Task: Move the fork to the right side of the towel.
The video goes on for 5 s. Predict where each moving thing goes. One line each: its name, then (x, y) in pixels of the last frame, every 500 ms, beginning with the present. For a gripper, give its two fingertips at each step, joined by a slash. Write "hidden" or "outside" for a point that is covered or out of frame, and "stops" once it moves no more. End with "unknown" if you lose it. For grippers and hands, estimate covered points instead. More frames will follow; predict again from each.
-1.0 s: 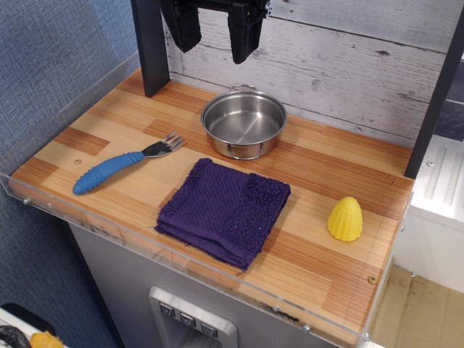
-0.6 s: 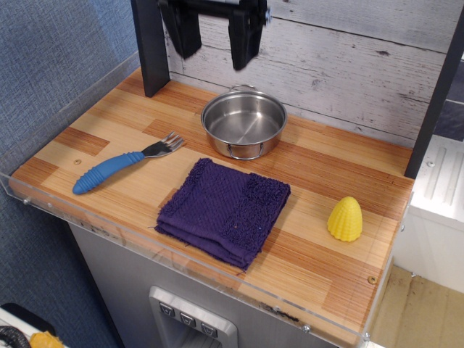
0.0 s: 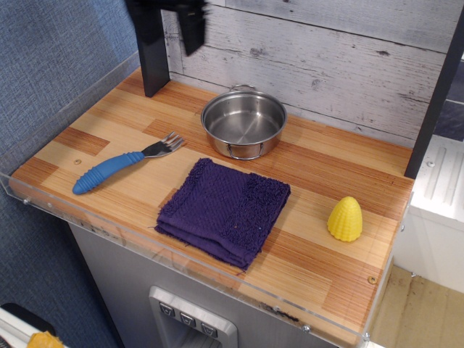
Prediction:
blue-handled fork: (128, 162) (128, 162) (128, 162) (128, 162) (128, 162) (128, 162) (128, 163) (127, 166) (130, 128) (187, 138) (253, 169)
black robot gripper: (150, 43)/(191, 54) (119, 56)/(154, 67) (122, 99)/(157, 112) (101, 126)/(132, 143) (94, 142)/(125, 161) (98, 158)/(129, 176) (100, 169)/(130, 185) (102, 176)/(122, 187) (104, 138)/(125, 147) (166, 150)/(192, 159) (231, 184)/(262, 196)

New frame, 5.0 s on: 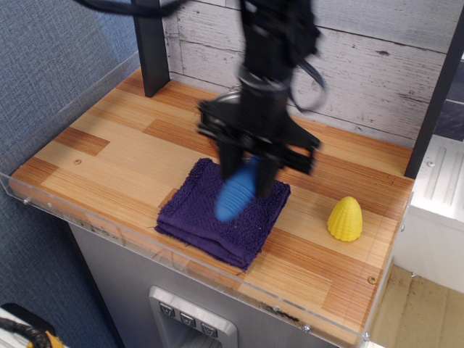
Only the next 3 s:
blue-handled fork: (253, 169) (297, 218) (312, 237) stops
yellow toy corn: (345, 220) (346, 221) (368, 231) stops
black robot gripper: (231, 184)/(262, 196) (269, 236)/(303, 250) (283, 252)/(315, 268) (262, 208)/(310, 223) (241, 165)/(304, 179) (193, 55)/(252, 65) (179, 52)/(230, 67)

